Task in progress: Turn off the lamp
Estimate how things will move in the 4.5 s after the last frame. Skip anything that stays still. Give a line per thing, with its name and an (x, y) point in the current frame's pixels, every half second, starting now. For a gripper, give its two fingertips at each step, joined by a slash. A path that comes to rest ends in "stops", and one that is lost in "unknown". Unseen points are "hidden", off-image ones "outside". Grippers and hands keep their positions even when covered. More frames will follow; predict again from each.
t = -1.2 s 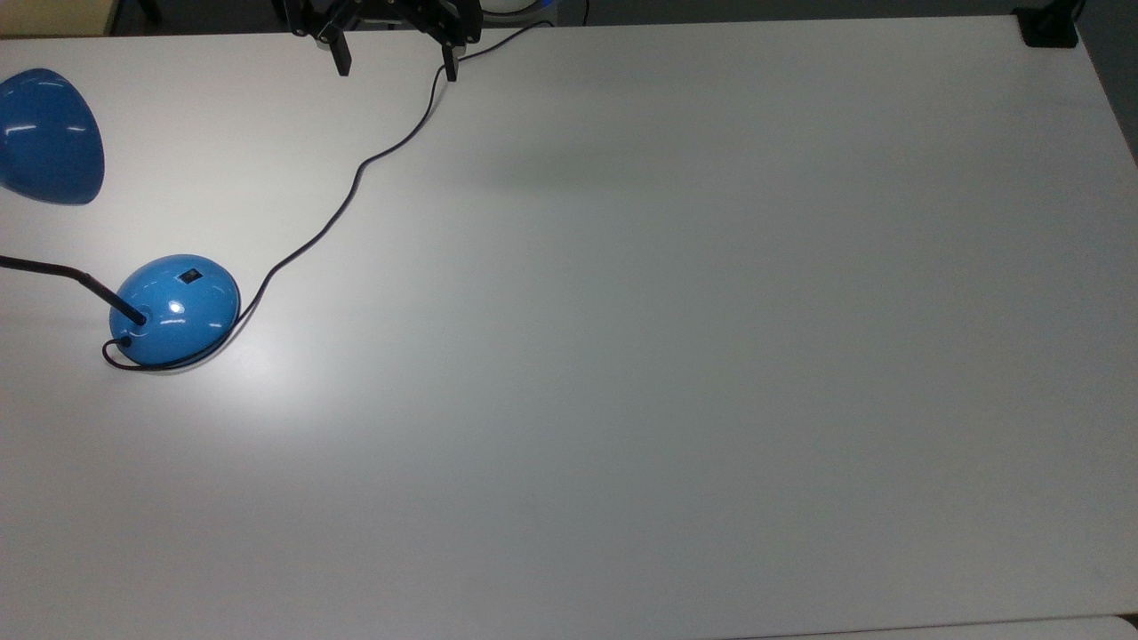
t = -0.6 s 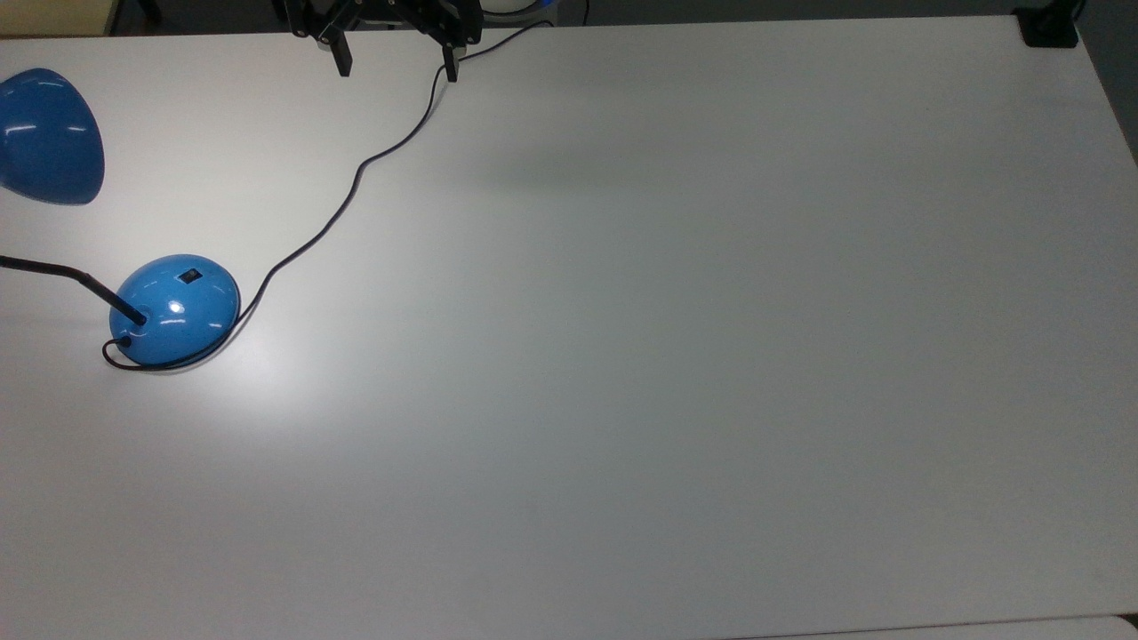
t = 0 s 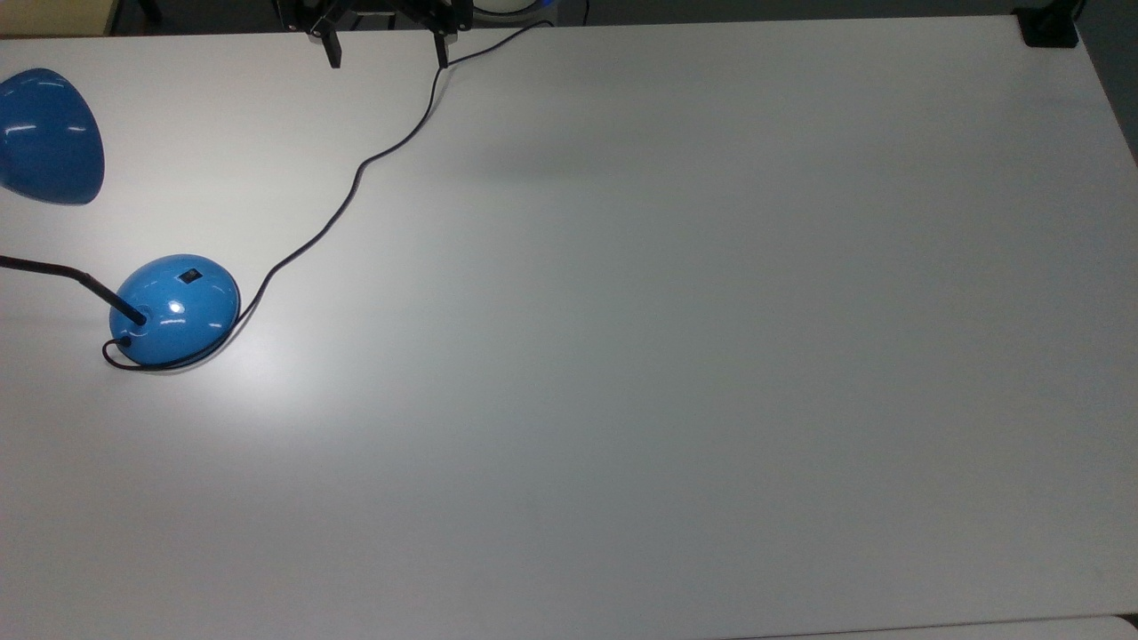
gripper: (338, 60)/(436, 60) (267, 58)/(360, 60) (217, 140)/(252, 146) (223, 243)/(224, 243) (207, 262)/(208, 262) (195, 269)/(196, 269) (197, 277)/(197, 277) (220, 248)/(222, 248) (314, 170)/(374, 179) (353, 88)/(447, 92)

